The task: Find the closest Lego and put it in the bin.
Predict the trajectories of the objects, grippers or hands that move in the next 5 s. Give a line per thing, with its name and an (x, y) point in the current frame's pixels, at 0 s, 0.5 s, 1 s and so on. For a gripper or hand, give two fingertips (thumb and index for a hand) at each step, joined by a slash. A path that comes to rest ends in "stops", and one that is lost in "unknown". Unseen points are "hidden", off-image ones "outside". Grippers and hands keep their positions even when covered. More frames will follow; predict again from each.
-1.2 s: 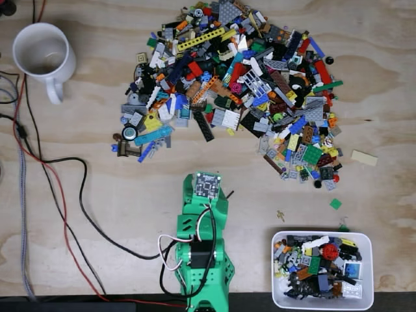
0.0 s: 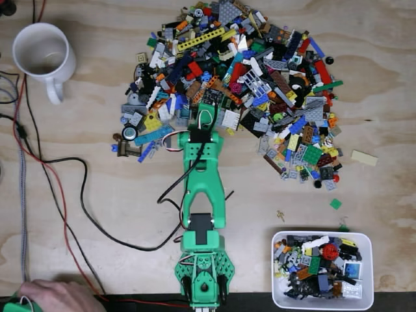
human hand: (31, 311)/(18, 294) (44, 306)/(27, 289) (47, 308)/(31, 291) (48, 310)/(33, 296) (51, 311)/(37, 304) (47, 307)/(31, 297) (40, 301)/(23, 285) (35, 301)/(16, 282) (34, 307)/(17, 296) outside outside
gripper: (210, 152)/(200, 148) (208, 138)/(197, 134) (220, 136)/(209, 133) (211, 151)/(200, 148) (206, 154)/(196, 152) (218, 148)/(208, 146) (205, 137)/(195, 135) (204, 126)/(195, 125) (202, 136)/(196, 135) (259, 138)/(253, 136) (335, 267)/(333, 259)

